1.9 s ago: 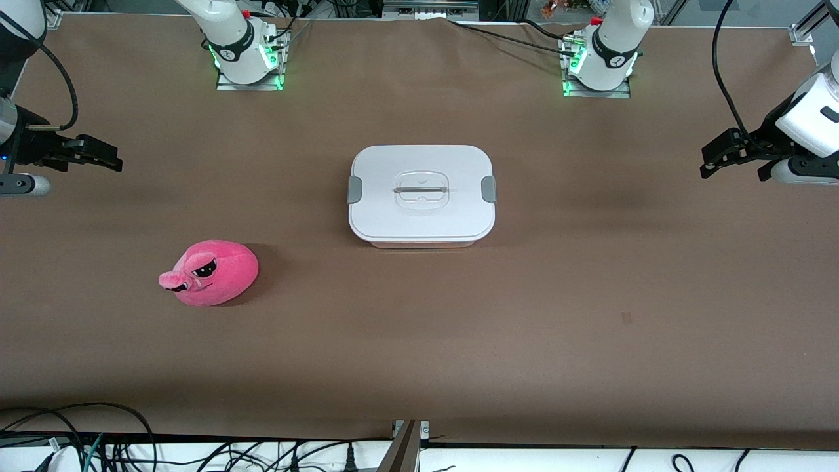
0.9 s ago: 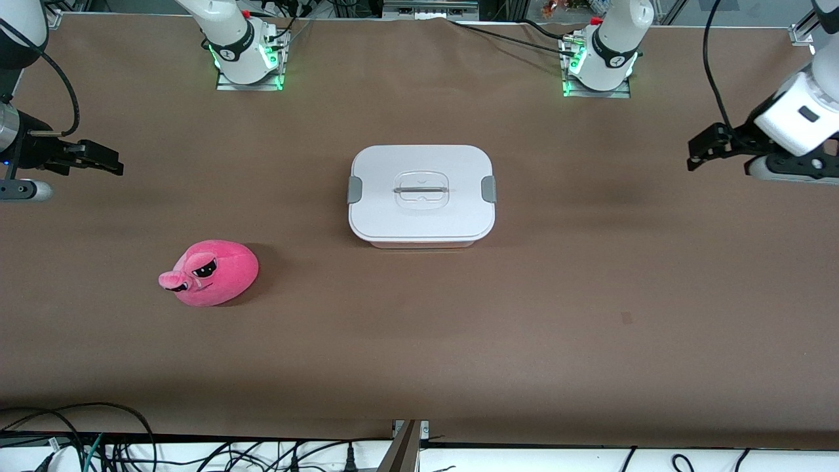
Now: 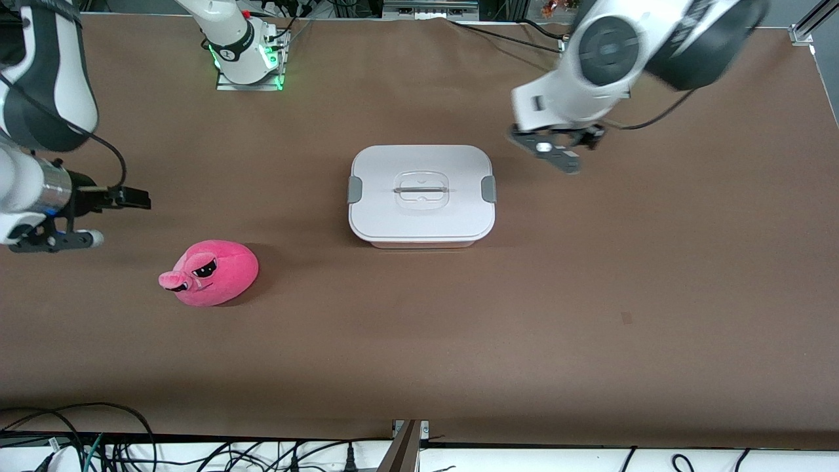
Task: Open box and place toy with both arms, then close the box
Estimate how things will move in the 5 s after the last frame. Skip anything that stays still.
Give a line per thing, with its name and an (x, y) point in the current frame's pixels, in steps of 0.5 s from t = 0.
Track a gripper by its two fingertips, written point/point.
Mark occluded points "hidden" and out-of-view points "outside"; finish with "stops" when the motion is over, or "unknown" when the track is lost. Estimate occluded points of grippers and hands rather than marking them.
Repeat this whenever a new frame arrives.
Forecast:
white box lid with grey clips: (421, 193) (421, 193) (421, 193) (421, 193) (420, 193) (446, 180) (523, 181) (579, 190) (609, 197) (638, 203) (652, 206)
pink plush toy: (211, 273) (211, 273) (211, 273) (212, 274) (214, 276) (215, 276) (230, 251) (261, 223) (299, 201) (336, 180) (377, 187)
robot's left gripper: (539, 117)/(579, 141) (455, 130)/(482, 160) (429, 164)/(446, 200) (425, 179)/(431, 201) (426, 187)/(426, 190) (434, 161)/(434, 164) (521, 169)/(522, 172) (641, 192)/(642, 196) (662, 200)/(663, 203) stops
robot's right gripper: (102, 208)/(147, 205) (134, 243)/(174, 233) (154, 260)/(191, 248) (170, 275)/(207, 261) (184, 280)/(207, 271) (196, 277)/(202, 275) (209, 258)/(213, 256) (248, 220)/(252, 216) (313, 188)/(316, 184) (352, 172)/(356, 167) (380, 163)/(408, 143)

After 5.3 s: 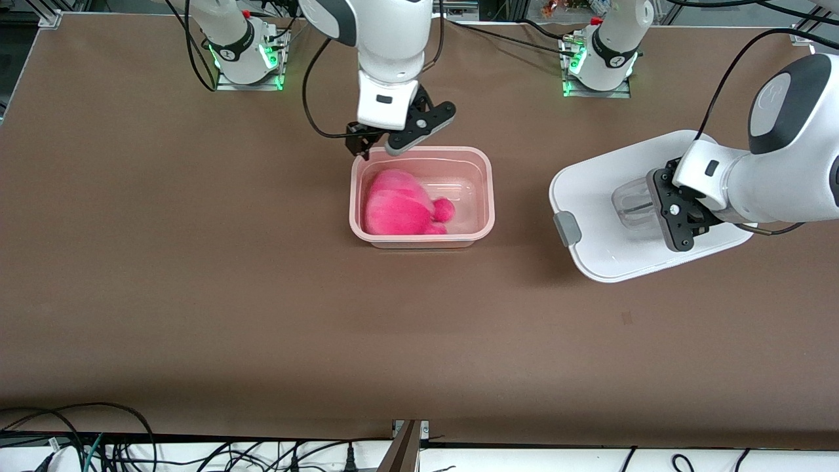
white box lid with grey clips: (652, 206) (591, 202) (513, 197) (438, 194) (423, 195) stops
robot's left gripper: (662, 200)/(663, 203) (653, 198)/(654, 201) (500, 184)/(500, 187) (441, 184)/(441, 187) (428, 188)/(428, 191) (424, 183)/(424, 186) (426, 186)/(426, 188) stops
robot's right gripper: (364, 157)/(402, 134) (236, 207)/(289, 198) (135, 230)/(188, 234) (78, 213)/(128, 221) (63, 172)/(112, 180) (53, 161)/(104, 167) (53, 157)/(104, 158) (59, 161)/(109, 163) stops

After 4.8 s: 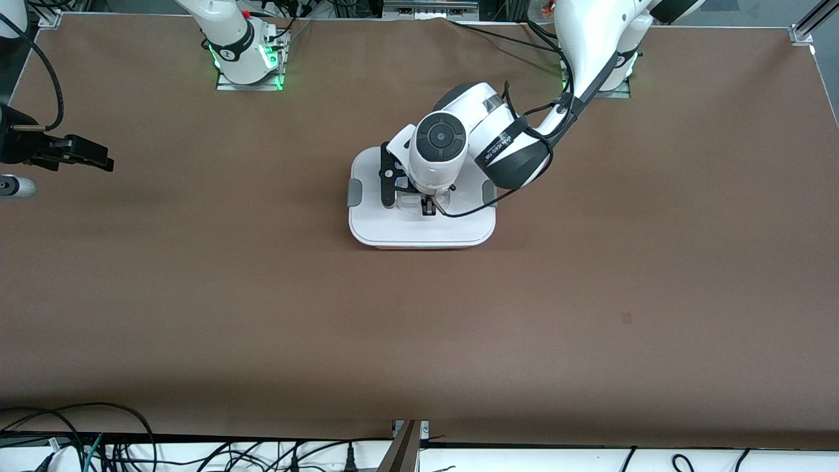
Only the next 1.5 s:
robot's left gripper: (428, 193)/(428, 196) (431, 189)/(431, 203) (440, 151)/(465, 185) (530, 176)/(571, 201)

